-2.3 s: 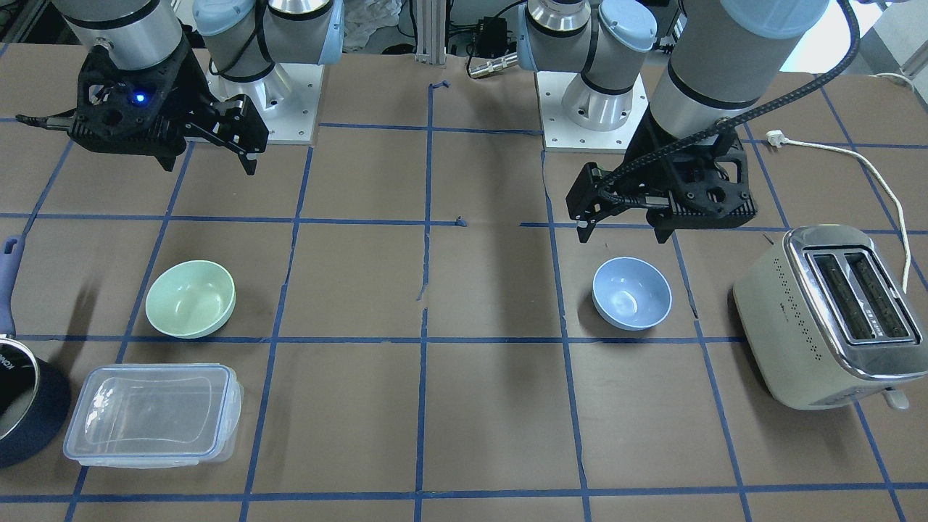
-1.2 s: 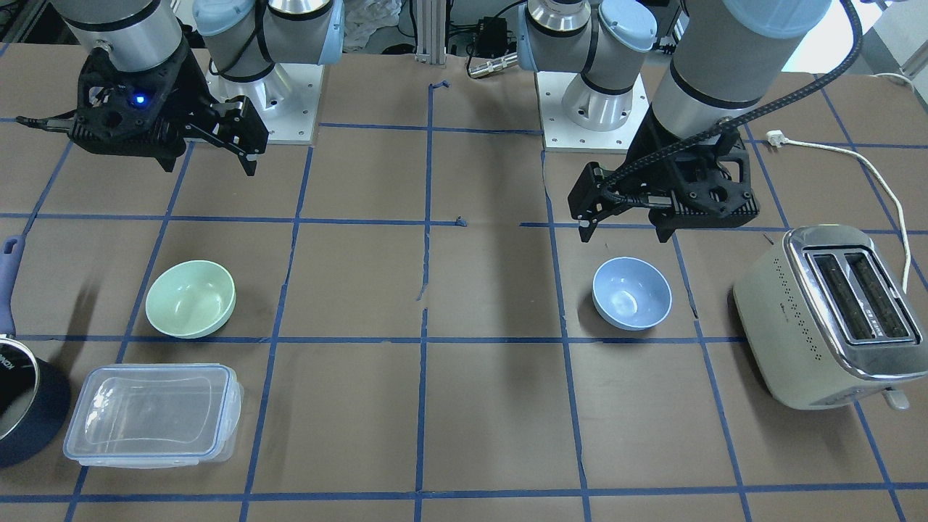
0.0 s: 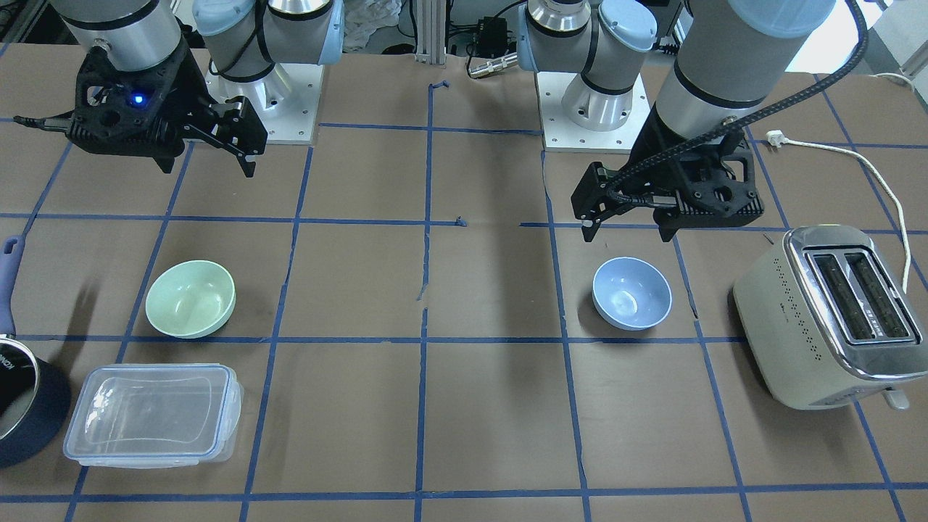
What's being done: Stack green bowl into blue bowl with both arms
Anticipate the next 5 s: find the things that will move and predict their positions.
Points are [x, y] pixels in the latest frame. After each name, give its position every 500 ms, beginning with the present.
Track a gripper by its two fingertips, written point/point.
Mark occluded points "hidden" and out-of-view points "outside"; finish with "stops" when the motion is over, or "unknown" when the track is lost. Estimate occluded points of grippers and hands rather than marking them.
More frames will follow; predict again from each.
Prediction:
blue bowl: [631, 293] [631, 293] [631, 293] [631, 293] [631, 293] [631, 293] [631, 293] [628, 294] [589, 305] [549, 317] [510, 327]
robot's left gripper: [663, 231]/[592, 233] [663, 230]/[592, 232] [666, 231]/[595, 232] [670, 232]/[599, 233] [661, 239]/[596, 242] [633, 272]/[579, 274] [621, 285]/[573, 285] [603, 291]/[592, 291] [595, 297]/[592, 297] [556, 306]/[553, 305] [468, 320]/[465, 320]
robot's right gripper: [250, 172]/[175, 169] [249, 173]/[174, 169] [249, 175]/[175, 171] [247, 178]/[173, 173] [233, 199]/[162, 193] [209, 251]/[141, 244] [226, 292]/[165, 288] [240, 308]/[182, 308] [243, 314]/[187, 313] [242, 315]/[190, 314] [224, 317]/[212, 317]

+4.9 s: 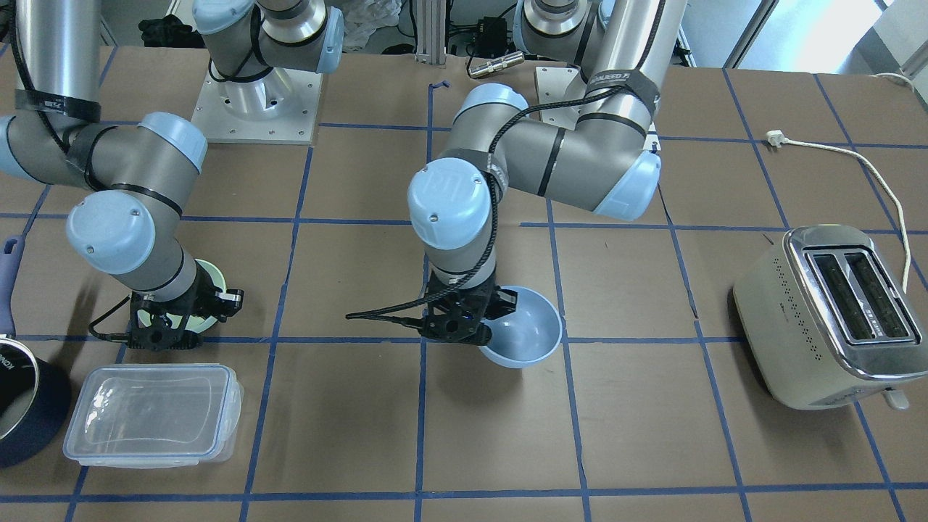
green bowl: [183, 297] [170, 307] [156, 316] [149, 320] [175, 319] [209, 317] [272, 315] [360, 313] [403, 329] [412, 333] [418, 336]
blue bowl: [518, 326] [477, 329] [436, 333] [420, 336] stops
robot's left gripper: [487, 317]/[484, 317] [422, 329]/[419, 329] [398, 324]/[395, 323] [412, 322]/[382, 316] [486, 295]/[424, 291] [553, 239]/[484, 240] [629, 222]/[561, 226] [653, 214]/[586, 217] stops
robot's right gripper: [229, 316]/[208, 316] [213, 319]/[211, 319] [202, 319]/[199, 319] [196, 318]/[194, 318] [190, 322]/[187, 322] [232, 324]/[229, 324] [332, 308]/[329, 307] [415, 319]/[412, 319] [452, 335]/[449, 335] stops

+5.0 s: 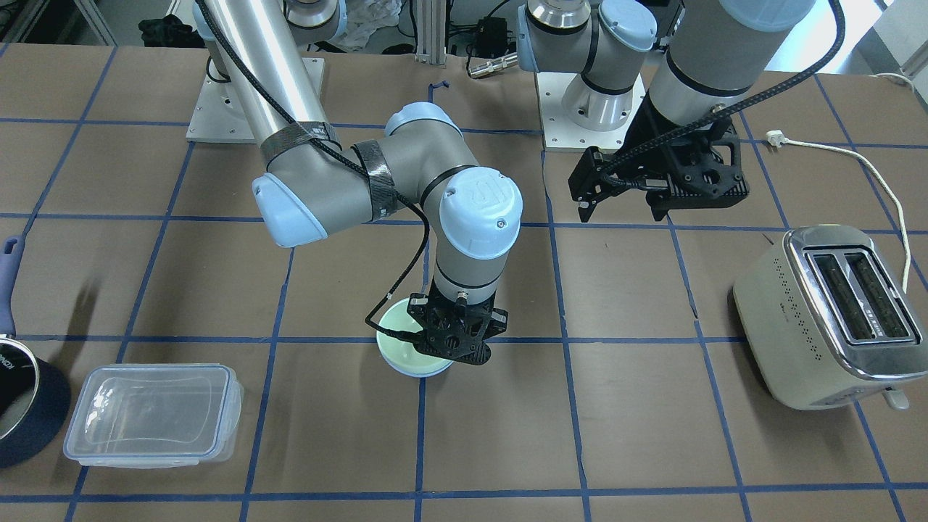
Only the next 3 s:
robot's right gripper: [456, 338]/[447, 336] [470, 344]/[419, 333] [394, 355]/[328, 341] [280, 316]/[206, 305] [247, 236]/[171, 230] [250, 209]/[176, 205] [236, 205]/[163, 199]

